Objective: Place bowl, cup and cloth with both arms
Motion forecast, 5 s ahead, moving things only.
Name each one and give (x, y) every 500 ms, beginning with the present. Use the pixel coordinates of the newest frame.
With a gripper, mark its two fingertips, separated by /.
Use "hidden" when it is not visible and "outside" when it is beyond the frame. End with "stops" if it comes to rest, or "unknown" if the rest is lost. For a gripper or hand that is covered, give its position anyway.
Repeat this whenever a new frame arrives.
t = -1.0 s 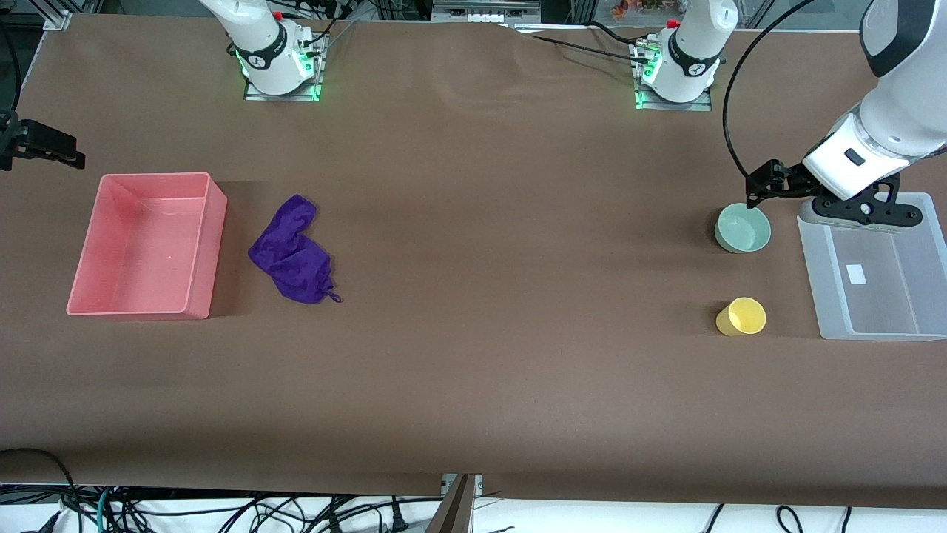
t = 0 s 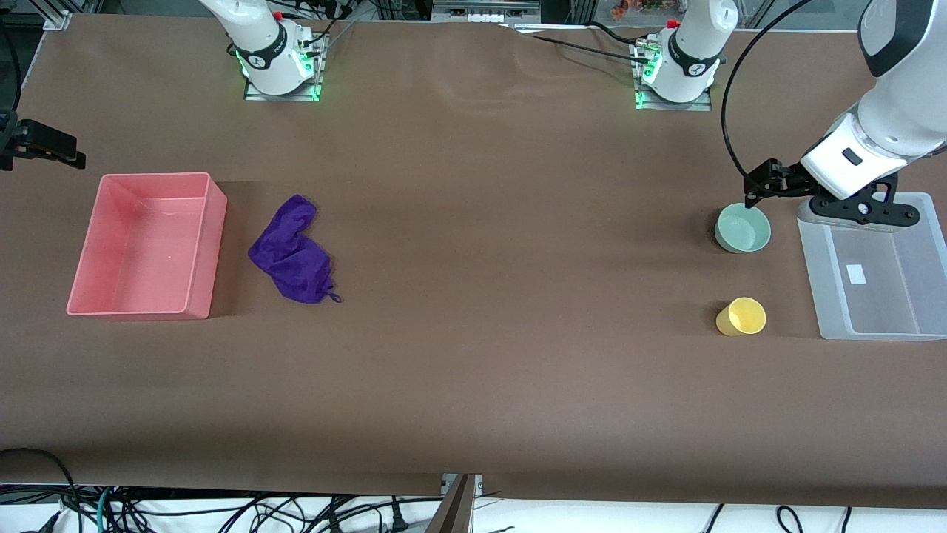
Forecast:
pale green bowl: (743, 228) (743, 228) (743, 228) (743, 228) (743, 228) (743, 228) (746, 227) (758, 223) (826, 217) (843, 238) (860, 259)
purple cloth: (293, 252) (293, 252) (293, 252) (293, 252) (293, 252) (293, 252) (293, 252) (292, 252) (280, 252) (238, 251) (196, 250)
robot's left gripper: (749, 203)/(805, 210) (750, 203)/(806, 209) (755, 204)/(811, 210) (762, 220)/(815, 231) (774, 233)/(816, 255) (746, 235)/(777, 260) (743, 245)/(754, 257) (764, 247)/(765, 248) (885, 240)/(887, 241) (895, 271)/(897, 272) (886, 274)/(900, 287)
robot's right gripper: (14, 164)/(81, 163) (14, 164)/(81, 163) (16, 165)/(82, 163) (66, 192)/(124, 188) (168, 248)/(217, 238) (254, 282)/(295, 273) (277, 279)/(314, 269) (292, 276)/(307, 272) (297, 274)/(301, 273) (266, 273)/(270, 272) (176, 261)/(180, 259)

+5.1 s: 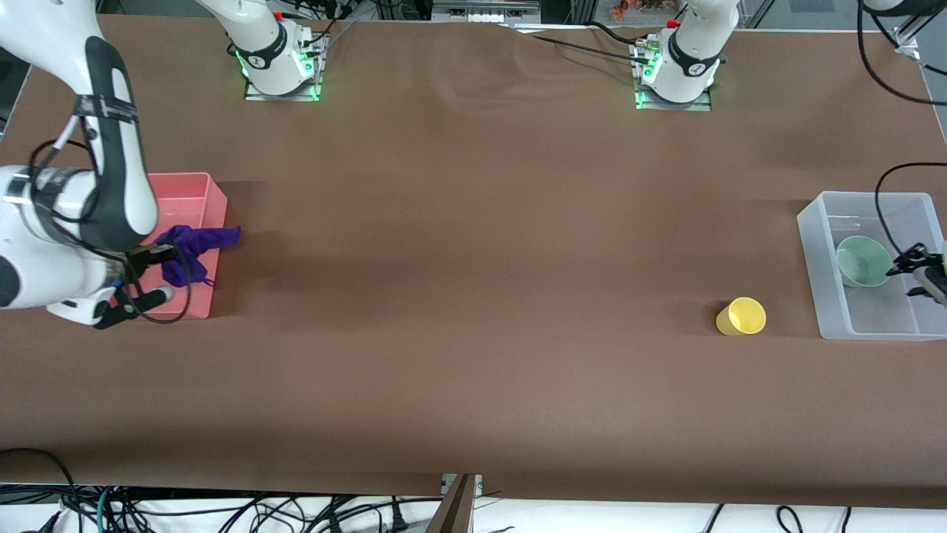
yellow cup: (741, 317) (741, 317) (743, 316) (788, 298) (833, 280) (879, 262) (875, 261) stops
purple cloth: (189, 250) (146, 236) (144, 231) (151, 236) (158, 241) (166, 246) stops
robot's left gripper: (892, 272)/(911, 290) (863, 272)/(905, 302) (768, 303)/(811, 319) (749, 316)/(768, 322) (768, 318)/(769, 319) (898, 271)/(899, 272) (901, 264)/(902, 265) (891, 264)/(904, 272) (888, 257)/(934, 285) (794, 236)/(847, 256) (763, 197)/(822, 213)
robot's right gripper: (166, 257)/(170, 255) (114, 238)/(118, 236) (131, 234)/(135, 232) (114, 243)/(141, 228) (71, 201)/(121, 184) outside/(49, 135) (0, 154)/(69, 140) (16, 149)/(84, 136) stops

